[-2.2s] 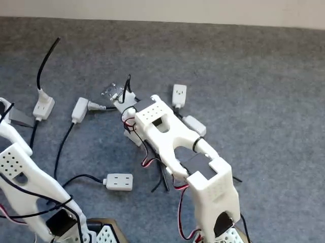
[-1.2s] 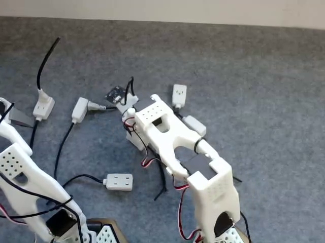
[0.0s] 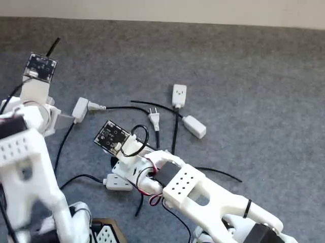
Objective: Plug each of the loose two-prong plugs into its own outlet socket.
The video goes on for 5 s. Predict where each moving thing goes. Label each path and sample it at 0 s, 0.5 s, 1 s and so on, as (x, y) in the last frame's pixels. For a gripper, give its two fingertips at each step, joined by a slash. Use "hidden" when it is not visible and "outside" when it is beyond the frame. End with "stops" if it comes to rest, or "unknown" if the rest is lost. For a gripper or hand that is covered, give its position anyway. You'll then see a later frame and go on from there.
white two-prong plug with black cord: (110, 150) (112, 151) (116, 153) (115, 155) (114, 154) (117, 154) (128, 156) hidden hidden hidden hidden
left gripper: (74, 118)/(73, 121) (93, 128)/(91, 132) (109, 147)/(108, 149) (109, 146)/(108, 149) (108, 143)/(107, 146) (110, 147)/(109, 150) (91, 132)/(90, 135) (45, 110)/(44, 115) (15, 108)/(15, 111) (10, 108)/(10, 111) (10, 108)/(10, 111)
right gripper: (110, 153)/(113, 149) (112, 154)/(115, 150) (116, 156)/(119, 151) (115, 158)/(118, 153) (115, 157)/(118, 152) (118, 158)/(121, 153) (129, 161)/(132, 155) (131, 164)/(136, 159) (124, 171)/(130, 167) (118, 173)/(123, 170) (116, 178)/(122, 176)

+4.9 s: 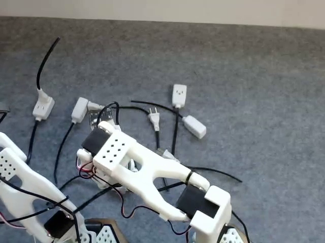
white two-outlet socket with black cord: (114, 183) (118, 182) (120, 181) (119, 177) (116, 184) stops

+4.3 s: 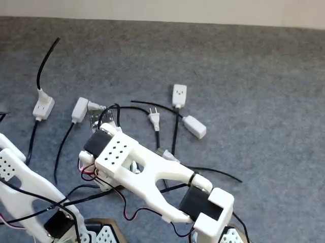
white two-prong plug with black cord: (170, 156) (170, 156) (170, 156) (170, 156) (170, 156) (170, 156) (170, 155) (173, 148) (174, 145) stops
right gripper: (114, 179)/(120, 176) (115, 178)/(120, 176) (115, 178)/(121, 175) (116, 177)/(122, 175) (121, 173)/(126, 170) (138, 159)/(144, 156) (156, 169)/(162, 165) (157, 169)/(162, 165) (157, 170)/(162, 166) (156, 168)/(162, 164) (156, 166)/(161, 162)

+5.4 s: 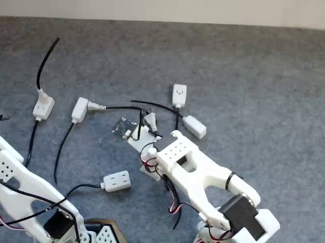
white two-prong plug with black cord: hidden hidden hidden hidden hidden (121, 151) (122, 156) (129, 167) (149, 189) hidden hidden
left gripper: (9, 115)/(9, 119) (9, 115)/(9, 119) (9, 115)/(9, 119) (23, 120)/(23, 125) (81, 130)/(79, 136) (113, 148)/(112, 151) (117, 150)/(116, 153) (121, 152)/(119, 155) (116, 151)/(115, 153) (93, 136)/(92, 139) (89, 135)/(88, 139)
right gripper: (156, 166)/(161, 162) (156, 166)/(161, 162) (156, 166)/(161, 162) (147, 154)/(152, 150) (127, 159)/(131, 153) (122, 156)/(126, 150) (123, 162)/(127, 155) (124, 165)/(130, 157) (131, 165)/(140, 155) (143, 183)/(155, 173) (146, 190)/(161, 185)

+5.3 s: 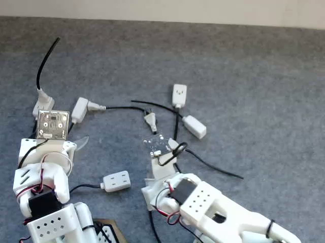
white two-prong plug with black cord: hidden hidden hidden hidden hidden hidden (177, 130) (178, 131) (178, 131) (179, 131) (153, 130)
left gripper: (89, 136)/(88, 140) (89, 135)/(88, 139) (88, 134)/(87, 138) (83, 132)/(82, 136) (75, 134)/(75, 138) (72, 137)/(71, 141) (63, 136)/(61, 141) (53, 137)/(51, 142) (53, 136)/(51, 142) (53, 136)/(51, 142) (53, 118)/(51, 123)
right gripper: (146, 189)/(162, 184) (143, 190)/(156, 185) (144, 191)/(153, 187) (146, 188)/(153, 184) (156, 166)/(162, 162) (171, 140)/(175, 135) (176, 134)/(181, 128) (177, 134)/(181, 129) (177, 134)/(182, 129) (177, 134)/(182, 129) (152, 133)/(156, 128)

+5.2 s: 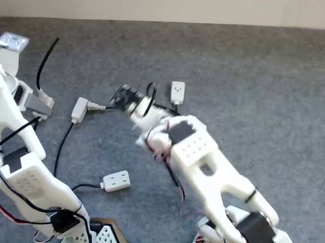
white two-prong plug with black cord: (143, 130) (120, 149) (123, 147) (122, 150) (113, 163) (115, 162) (121, 158) (115, 165) (124, 163) (129, 163) (133, 163)
left gripper: (53, 111)/(51, 116) (53, 90)/(51, 96) (71, 89)/(69, 94) (94, 115)/(93, 119) (105, 142)/(104, 145) (111, 150)/(110, 153) (115, 154)/(114, 157) (101, 147)/(100, 150) (60, 118)/(59, 123) (41, 107)/(40, 113) (28, 103)/(28, 108)
right gripper: (142, 133)/(146, 128) (120, 152)/(123, 147) (122, 151)/(126, 145) (122, 154)/(126, 148) (113, 167)/(117, 161) (116, 166)/(119, 160) (121, 162)/(124, 156) (119, 168)/(122, 161) (132, 164)/(138, 153) (134, 165)/(140, 153) (133, 168)/(138, 156)

